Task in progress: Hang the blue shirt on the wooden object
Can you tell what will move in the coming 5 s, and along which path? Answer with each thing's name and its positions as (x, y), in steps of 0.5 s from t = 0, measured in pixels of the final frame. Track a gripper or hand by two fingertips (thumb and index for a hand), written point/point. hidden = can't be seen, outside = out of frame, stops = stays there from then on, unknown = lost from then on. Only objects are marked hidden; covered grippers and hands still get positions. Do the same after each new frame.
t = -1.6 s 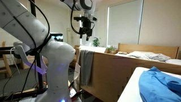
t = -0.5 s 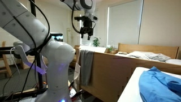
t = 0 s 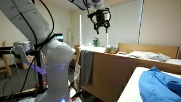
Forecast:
gripper: (106, 33)/(98, 34) (121, 31)/(113, 33) (135, 30)/(127, 32) (144, 28)/(138, 29) (153, 24)/(148, 26) (162, 19)/(158, 21) (165, 23)/(162, 23) (164, 21)/(161, 21) (159, 31)/(157, 30) (150, 47)/(151, 45) (147, 58)/(150, 55)

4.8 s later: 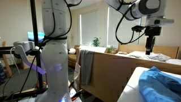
blue shirt: (162, 86) (162, 86) (162, 86) (162, 86) (162, 87) (162, 87) (162, 86) (161, 84) (160, 80) (156, 74) (150, 66)
gripper: (148, 54)/(150, 52) (146, 62)/(150, 60) (151, 68)/(155, 65) (154, 72)/(159, 68) (152, 76)/(158, 72) (151, 77)/(155, 75) (152, 76)/(153, 75) (152, 70)/(152, 69) (151, 58)/(151, 57) (147, 45)/(147, 45) (140, 35)/(140, 35)

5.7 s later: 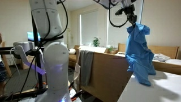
blue shirt: (139, 54) (134, 49) (130, 53) (129, 58) (129, 62) (129, 65) (129, 68) stops
white handheld controller: hidden hidden (6, 14) (11, 21) (14, 24) (18, 27) (18, 26) (11, 23) (5, 20) hidden hidden
human hand: outside outside (3, 12)/(8, 13) (9, 20)/(14, 21) (13, 23)/(18, 24) (17, 26)/(22, 27) (18, 25)/(22, 26) (11, 21)/(16, 22) (4, 19)/(9, 19) outside outside
gripper: (135, 27)/(135, 27) (133, 25)/(133, 25) (132, 29)/(132, 29) (131, 36)/(130, 36) (127, 44)/(126, 44) (122, 50)/(121, 50) (122, 50)/(120, 50) (125, 46)/(121, 46) (126, 42)/(123, 42) (128, 36)/(124, 37) (127, 32)/(124, 33)

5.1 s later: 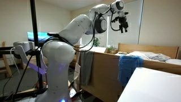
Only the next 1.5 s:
gripper: (126, 32)/(123, 33) (122, 32)/(119, 33) (122, 30)/(118, 31) (122, 30)/(118, 31)

